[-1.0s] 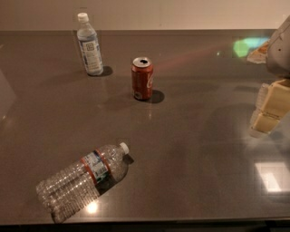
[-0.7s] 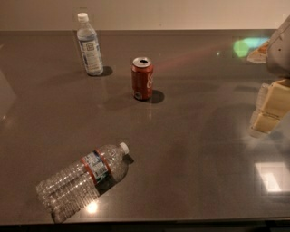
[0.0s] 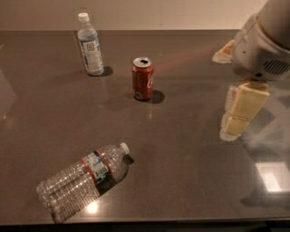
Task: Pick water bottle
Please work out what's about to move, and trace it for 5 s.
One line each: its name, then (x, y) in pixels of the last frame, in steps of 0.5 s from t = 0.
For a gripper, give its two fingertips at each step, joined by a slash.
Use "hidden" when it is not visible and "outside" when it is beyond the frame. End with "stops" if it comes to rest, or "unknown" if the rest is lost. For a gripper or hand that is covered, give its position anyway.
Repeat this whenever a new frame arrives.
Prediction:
clear ribbed water bottle with red-edged label: (83, 181) (83, 181) (83, 181) (83, 181) (83, 181) (83, 181) (83, 169) (84, 151) (85, 133) (77, 97) (70, 62)
robot gripper: (227, 138)/(215, 59) (191, 147)/(174, 67) (168, 155)/(149, 74) (139, 173)/(112, 99) (121, 186)/(91, 117) (115, 192)/(88, 129) (112, 180)/(90, 128) (110, 159)/(94, 121) (108, 137)/(99, 114) (104, 105)/(95, 80) (101, 73)/(92, 47)

